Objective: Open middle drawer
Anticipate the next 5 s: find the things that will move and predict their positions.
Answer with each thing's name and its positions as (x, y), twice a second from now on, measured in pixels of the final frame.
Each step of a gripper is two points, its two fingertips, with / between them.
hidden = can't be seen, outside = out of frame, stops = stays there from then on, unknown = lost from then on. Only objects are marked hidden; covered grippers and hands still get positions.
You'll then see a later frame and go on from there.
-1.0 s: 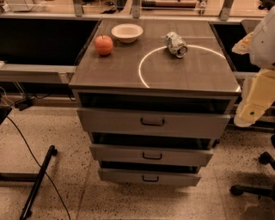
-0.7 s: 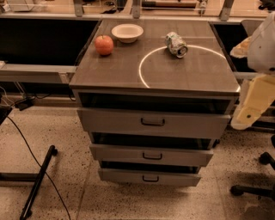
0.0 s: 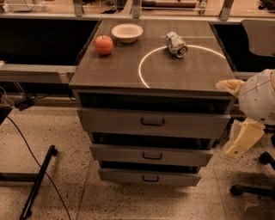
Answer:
robot gripper: (216, 85)/(224, 156) (208, 101)/(220, 170) (203, 125)/(213, 190) (197, 139)/(203, 200) (177, 159)/(184, 214) (177, 154)/(186, 207) (180, 147)/(190, 195) (182, 143)/(191, 187) (183, 143)/(191, 185) (182, 145)/(187, 181) (181, 151)/(184, 175)

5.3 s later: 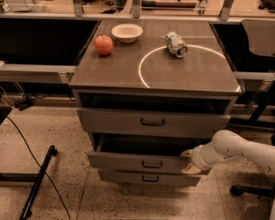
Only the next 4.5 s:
gray drawer with black handle: (151, 152) (151, 160) (151, 165) (151, 165) (151, 165) (151, 165) (151, 165) (151, 168) (151, 173) (151, 174)
robot gripper: (180, 155)/(182, 171) (179, 162)/(182, 180) (177, 155)/(185, 189) (173, 156)/(176, 171) (171, 157)/(172, 160) (171, 161)/(172, 164) (171, 167)/(173, 170) (173, 177)/(174, 180) (173, 187)/(174, 190) (175, 187)/(178, 191)

